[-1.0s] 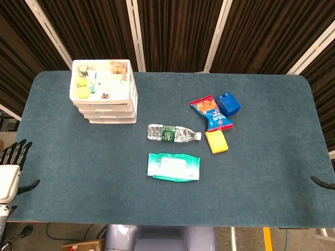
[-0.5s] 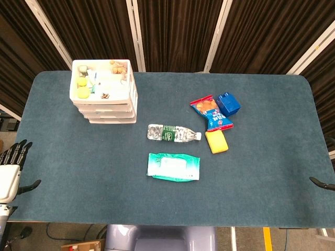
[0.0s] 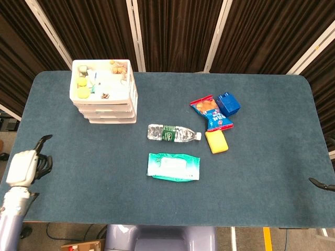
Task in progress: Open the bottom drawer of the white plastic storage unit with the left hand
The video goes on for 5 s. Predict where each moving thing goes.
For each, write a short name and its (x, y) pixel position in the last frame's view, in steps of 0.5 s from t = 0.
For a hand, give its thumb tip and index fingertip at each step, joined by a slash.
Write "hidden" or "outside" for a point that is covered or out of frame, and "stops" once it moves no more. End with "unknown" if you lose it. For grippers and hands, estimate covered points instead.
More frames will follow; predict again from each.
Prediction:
left robot hand: (50, 156)/(52, 135) (82, 143)/(83, 127) (114, 138)/(113, 122) (116, 132)/(114, 117) (117, 131)/(115, 116) (119, 129)/(118, 116) (120, 131)/(120, 118) (117, 136)/(120, 125) (110, 141)/(113, 126) (105, 136)/(109, 120) (103, 133)/(107, 122)

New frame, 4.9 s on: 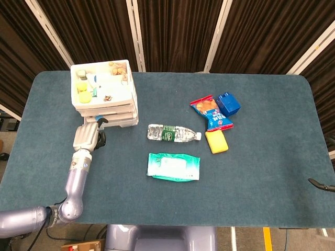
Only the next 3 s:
translucent plastic drawer: (110, 117) (111, 117) (112, 121) (113, 128) (115, 131) stops
left robot hand: (103, 132)/(107, 122) (104, 134)/(108, 123) (107, 139)/(111, 130) (110, 146)/(115, 138) (110, 156)/(113, 137) (92, 170)/(91, 134) (54, 181)/(49, 144)

